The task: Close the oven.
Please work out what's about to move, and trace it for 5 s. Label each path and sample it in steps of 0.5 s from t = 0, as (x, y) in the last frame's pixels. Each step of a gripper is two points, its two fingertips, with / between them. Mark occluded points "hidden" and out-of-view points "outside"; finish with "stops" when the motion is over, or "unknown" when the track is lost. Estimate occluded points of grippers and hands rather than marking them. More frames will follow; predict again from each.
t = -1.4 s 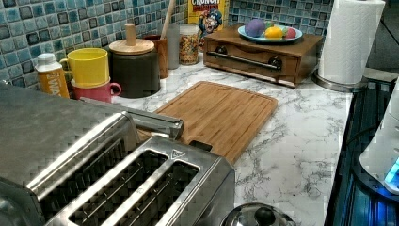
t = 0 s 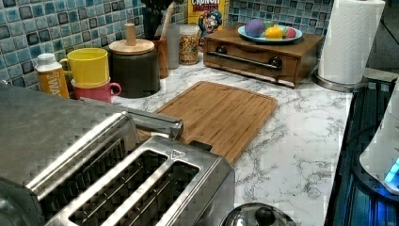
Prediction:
glass oven door with metal handle: (121, 126) (121, 126) (121, 126) (121, 126) (121, 126) (121, 126) (121, 126) (121, 126) (121, 126) (119, 123) (114, 117)
black robot gripper: (153, 40)/(149, 37) (153, 64)/(149, 62) (145, 74)/(140, 71) (149, 95)/(144, 93) (151, 115)/(146, 112) (143, 113)/(138, 110) (139, 112)/(135, 110) (140, 116)/(135, 114) (140, 116)/(135, 114) (139, 113)/(134, 111) (129, 102)/(124, 99)

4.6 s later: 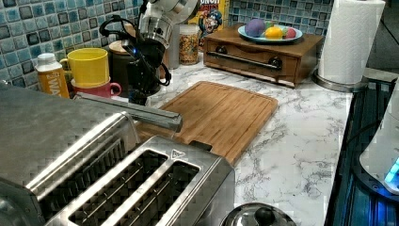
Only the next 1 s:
glass oven door with metal handle: (118, 122) (113, 115) (105, 109)
black robot gripper: (138, 112)/(133, 110) (127, 99)/(122, 96) (105, 86)/(100, 84)

